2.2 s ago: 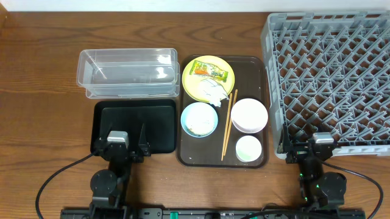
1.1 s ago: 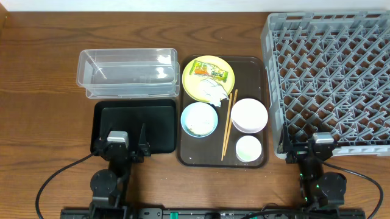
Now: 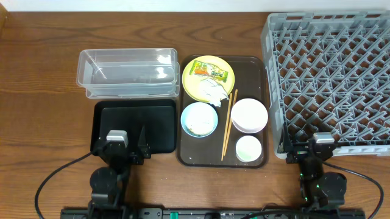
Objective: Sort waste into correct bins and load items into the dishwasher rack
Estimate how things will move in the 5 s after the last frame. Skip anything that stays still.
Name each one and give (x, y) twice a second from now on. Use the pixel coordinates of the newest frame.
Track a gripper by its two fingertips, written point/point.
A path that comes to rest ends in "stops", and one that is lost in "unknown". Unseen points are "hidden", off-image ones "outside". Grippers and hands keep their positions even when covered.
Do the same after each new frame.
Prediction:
crumpled white napkin: (213, 92) (213, 92) (213, 92) (213, 92) (213, 92) (208, 82) (194, 58) hidden hidden (155, 79) (155, 79)
robot's left gripper: (113, 125)/(143, 127) (111, 119)/(143, 120) (124, 105)/(153, 106) (164, 71)/(191, 74) (199, 83)/(223, 90) (204, 92)/(215, 95) (195, 67)/(197, 67) (150, 55)/(168, 54) (185, 59)/(205, 58) (201, 78)/(216, 69) (204, 79)/(218, 70)
robot's right gripper: (284, 125)/(317, 124) (293, 115)/(328, 116) (289, 110)/(323, 111) stops

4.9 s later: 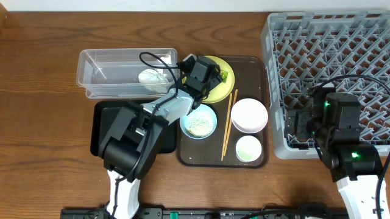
green snack wrapper: (209, 71) (209, 71) (208, 75) (207, 78) (192, 78) (167, 76) (143, 73) (138, 72) stops
robot's left gripper: (204, 80)/(218, 70) (205, 78)/(213, 72) (206, 76)/(210, 72) (207, 76)/(207, 76) (184, 64)/(185, 64) (129, 64)/(143, 54) (145, 84)/(173, 81) (196, 108)/(217, 114) (210, 120)/(226, 126) (217, 124)/(221, 126) (216, 126)/(216, 126)

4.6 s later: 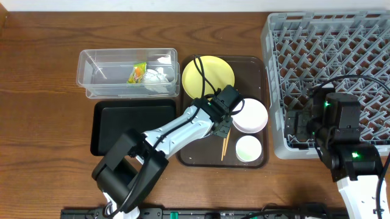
light blue bowl: (198, 121) (192, 118) (167, 118) (158, 120) (157, 121) (154, 121) (152, 113) (172, 111) (198, 114) (208, 119) (209, 120)
rice leftovers: hidden hidden (151, 123) (150, 128) (149, 131) stops
robot's left gripper: (218, 125)/(219, 125) (215, 125)/(216, 125) (180, 109)/(181, 109) (163, 116)/(163, 115) (151, 107)/(151, 106) (147, 105)/(147, 104) (147, 102)/(146, 102) (175, 109)/(175, 110) (215, 118)/(216, 119) (218, 125)/(226, 129) (228, 121)/(238, 128)

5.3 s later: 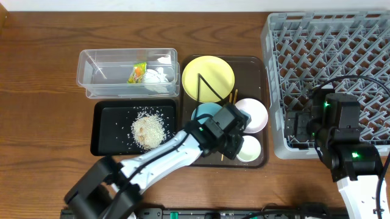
pale green-white cup: (248, 148) (240, 130) (219, 77) (232, 86) (241, 96) (251, 93) (265, 89) (316, 100) (316, 115) (311, 118) (310, 117)
robot's left gripper: (236, 140)/(243, 145) (232, 130)/(232, 130) (205, 75)/(206, 75) (223, 91)/(224, 91) (231, 98)/(231, 98) (228, 99)/(232, 97) (189, 97)/(201, 95) (139, 105)/(158, 104) (134, 105)/(154, 103) (132, 105)/(155, 103) (130, 107)/(157, 104)
robot's right gripper: (287, 113)/(320, 113) (287, 107)/(321, 108) (252, 106)/(275, 98) (238, 107)/(247, 88) (239, 109)/(243, 91) (240, 105)/(244, 92) (260, 100)/(273, 95) (313, 104)/(332, 108) (311, 114)/(329, 119) (300, 113)/(331, 121) (272, 80)/(298, 80)

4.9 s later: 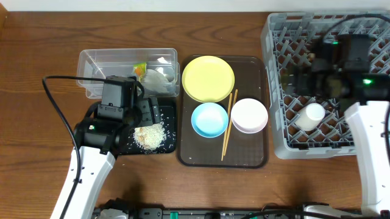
pale pink bowl: (249, 116) (249, 116) (247, 117) (247, 117) (252, 92) (256, 67) (274, 29) hidden (307, 20) (297, 28) (288, 41)
robot's right gripper: (281, 79)/(307, 81) (247, 99)/(269, 95) (250, 111)/(262, 109) (258, 115)/(264, 114) (261, 118)/(261, 118) (269, 82)/(269, 82) (322, 10)/(322, 10) (331, 12)/(331, 12) (320, 28)/(320, 28) (307, 35)/(307, 35) (286, 52)/(302, 49)

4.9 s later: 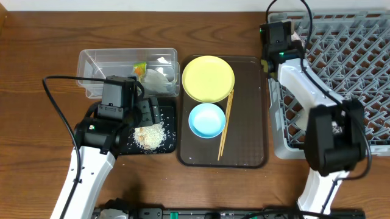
light blue bowl: (207, 120) (207, 120) (207, 120) (209, 119) (229, 93) (286, 25) (335, 10) (341, 20) (328, 28) (317, 40) (315, 42)
robot's left gripper: (130, 107)/(157, 104) (125, 114)/(152, 110) (111, 120)/(138, 111) stops
robot's right gripper: (290, 51)/(302, 49) (252, 73)/(272, 69) (222, 115)/(236, 113) (224, 119)/(224, 119) (240, 91)/(240, 91) (323, 14)/(323, 14) (362, 10)/(362, 10) (352, 26)/(352, 26) (343, 33)/(343, 33) (321, 43)/(335, 41) (254, 81)/(266, 80)

